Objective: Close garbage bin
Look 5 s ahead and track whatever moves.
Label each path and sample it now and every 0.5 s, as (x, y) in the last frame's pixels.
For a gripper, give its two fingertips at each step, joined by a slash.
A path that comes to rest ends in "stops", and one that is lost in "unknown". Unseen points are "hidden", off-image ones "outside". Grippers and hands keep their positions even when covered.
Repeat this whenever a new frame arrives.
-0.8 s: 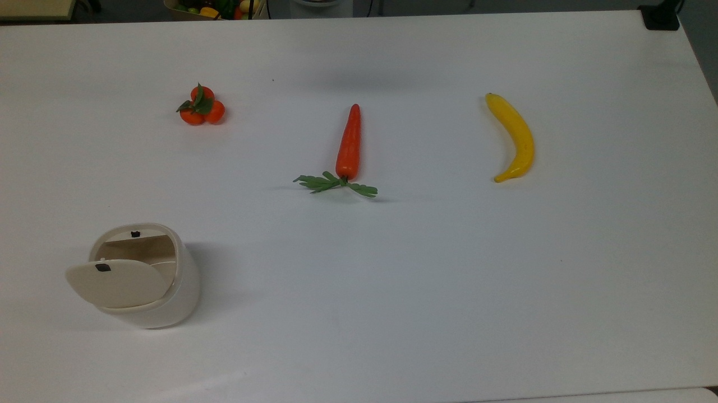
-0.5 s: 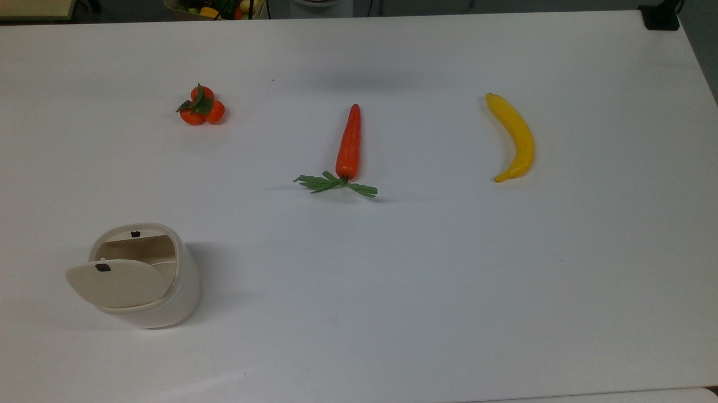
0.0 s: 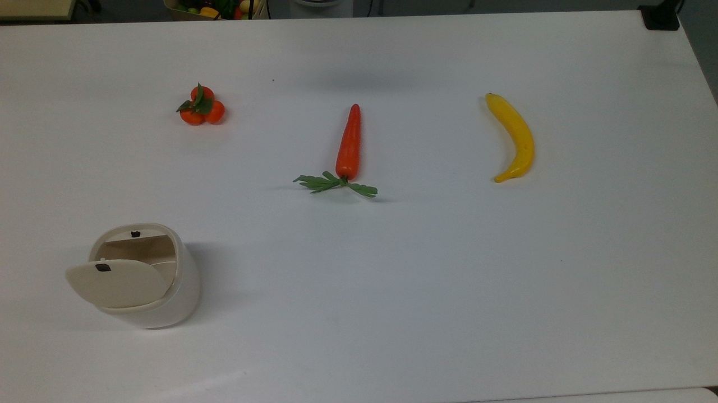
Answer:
gripper: (241, 2)/outside (249, 7)/(299, 2) (274, 14)/(278, 14) (287, 28)/(288, 28) (256, 74)/(256, 74) (210, 133)/(210, 133) (165, 172)/(165, 173) (113, 222)/(113, 222) (104, 254)/(105, 254) (107, 268)/(107, 268) (110, 277)/(110, 277)

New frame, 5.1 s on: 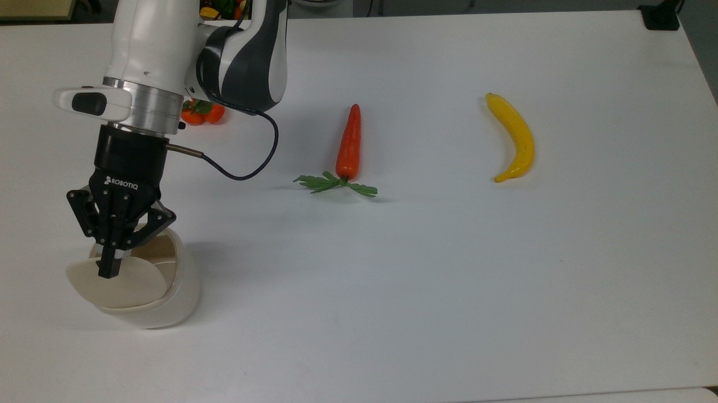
white garbage bin lid: (118, 282) (119, 277) (126, 270) (132, 268) stops
gripper: (106, 277)/(107, 277) (105, 275)/(105, 275) (113, 259)/(113, 259) (123, 250)/(124, 250) (134, 246)/(135, 246) (135, 245)/(136, 245) (127, 238)/(127, 238) (139, 189)/(140, 189) (197, 79)/(220, 80) (235, 20)/(295, 23) (275, 19)/(337, 18)

